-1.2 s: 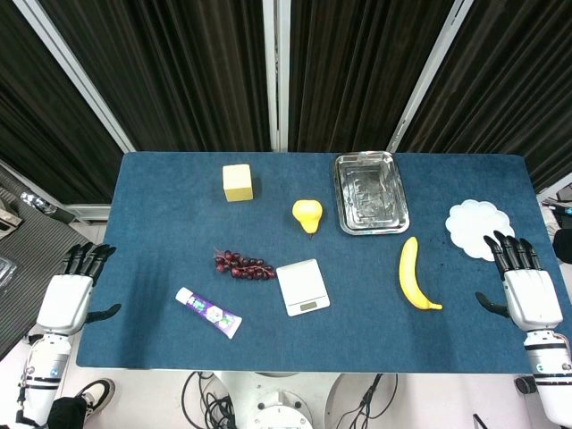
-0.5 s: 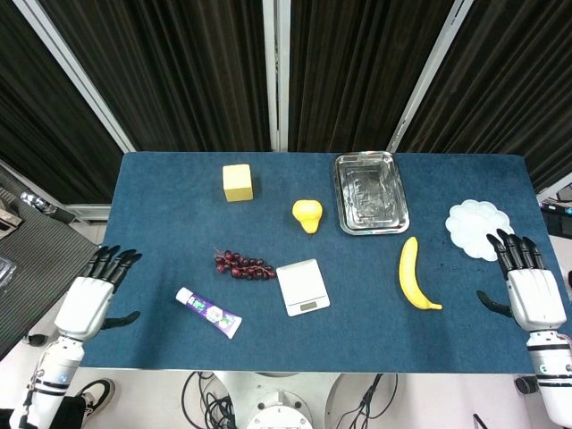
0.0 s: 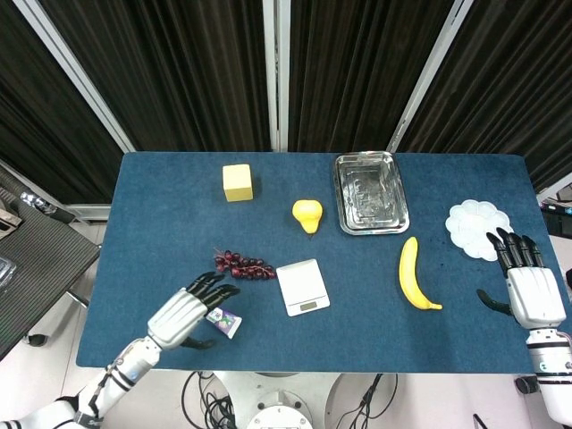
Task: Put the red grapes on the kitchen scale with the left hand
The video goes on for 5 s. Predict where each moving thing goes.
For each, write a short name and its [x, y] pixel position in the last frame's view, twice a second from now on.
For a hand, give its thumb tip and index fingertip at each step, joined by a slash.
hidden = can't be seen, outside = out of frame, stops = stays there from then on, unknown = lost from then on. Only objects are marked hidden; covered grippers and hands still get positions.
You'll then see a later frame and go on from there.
left robot hand: [215, 342]/[240, 290] [256, 343]/[282, 303] [265, 348]/[290, 309] [274, 347]/[298, 308] [277, 346]/[301, 308] [275, 345]/[299, 307] [275, 347]/[299, 309] [269, 337]/[292, 297] [250, 305]/[267, 261] [243, 288]/[258, 244] [244, 285]/[256, 253]
right robot hand: [477, 290]/[487, 232] [498, 290]/[511, 234] [503, 288]/[519, 231] [504, 288]/[520, 230] [506, 287]/[523, 230] [504, 287]/[520, 230] [504, 288]/[519, 232] [502, 287]/[518, 232] [506, 282]/[522, 228] stops

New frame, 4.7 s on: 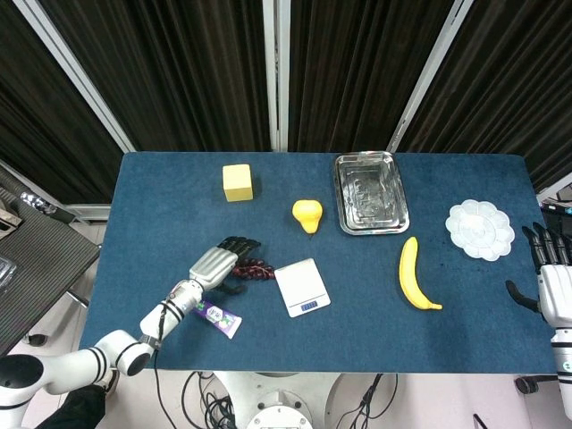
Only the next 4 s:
bunch of red grapes: [242, 265] [239, 273] [256, 275] [292, 284] [306, 284] [307, 285] [303, 290] [297, 291] [295, 290]
left robot hand: [246, 288]/[261, 244] [242, 283]/[253, 259] [258, 283]/[269, 262] [291, 291]/[306, 269] [303, 294]/[318, 270] [305, 297]/[328, 263] [302, 307]/[334, 259] [292, 306]/[330, 256] [206, 276]/[218, 217]
right robot hand: [507, 281]/[523, 227] [508, 279]/[524, 226] [508, 279]/[524, 225] [516, 277]/[537, 223] [520, 276]/[542, 222] [522, 275]/[544, 222] [518, 275]/[541, 222] [514, 274]/[536, 221] [504, 280]/[522, 226]

